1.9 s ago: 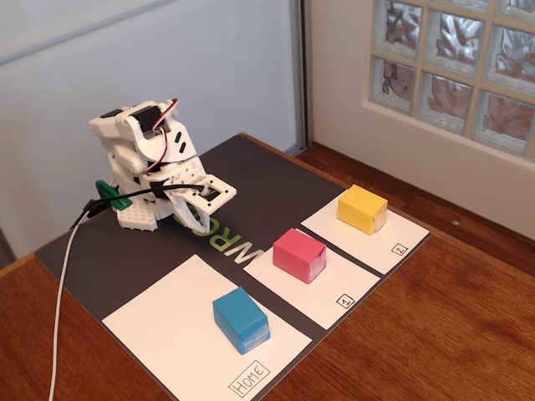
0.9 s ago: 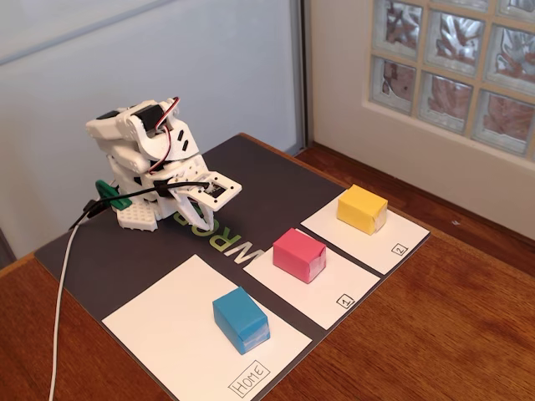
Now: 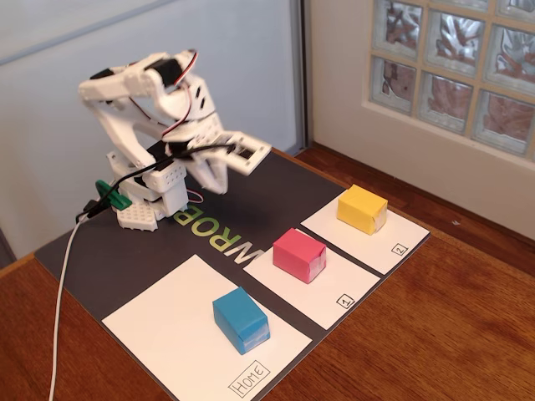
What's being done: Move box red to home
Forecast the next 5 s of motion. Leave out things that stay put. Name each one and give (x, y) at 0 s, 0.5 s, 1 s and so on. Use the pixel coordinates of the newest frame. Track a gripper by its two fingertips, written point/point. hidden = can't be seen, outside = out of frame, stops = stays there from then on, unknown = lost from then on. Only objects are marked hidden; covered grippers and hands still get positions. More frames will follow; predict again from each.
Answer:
gripper: (224, 193)/(224, 193) (256, 189)/(256, 189) (254, 187)/(254, 187) (267, 198)/(267, 198) (284, 225)/(278, 230) (300, 228)/(277, 253) (304, 223)/(279, 250) (300, 234)/(275, 262) (306, 245)/(280, 274) (309, 230)/(287, 256) (312, 234)/(292, 261)

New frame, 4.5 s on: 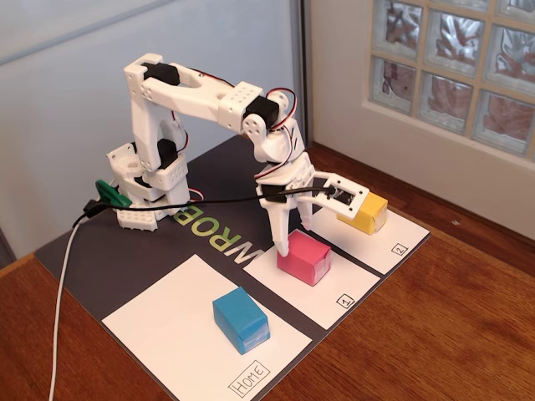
red box: (304, 258) (304, 258) (304, 258) (298, 259) (281, 238) (243, 196) (188, 195) (156, 232) (161, 279) (172, 303) (173, 310)
gripper: (309, 230)/(287, 256) (312, 234)/(292, 261) (310, 253)/(290, 280) (305, 262)/(291, 278) (292, 244)/(277, 261) (251, 198)/(232, 213) (187, 203)/(163, 215) (164, 234)/(138, 246) (173, 291)/(146, 305) (186, 303)/(159, 317) (187, 309)/(161, 322)

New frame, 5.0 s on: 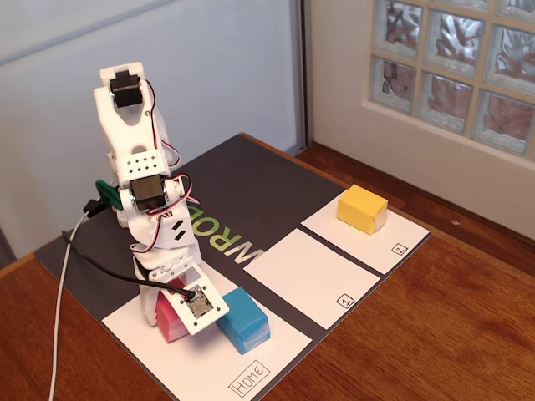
gripper: (187, 309)/(161, 322) (187, 314)/(160, 327) (187, 315)/(156, 330) (187, 309)/(139, 332) (190, 286)/(144, 308) (185, 251)/(159, 263) (183, 208)/(183, 208) (199, 183)/(199, 183) (215, 204)/(215, 204) (210, 222)/(210, 222) (204, 231)/(204, 231)

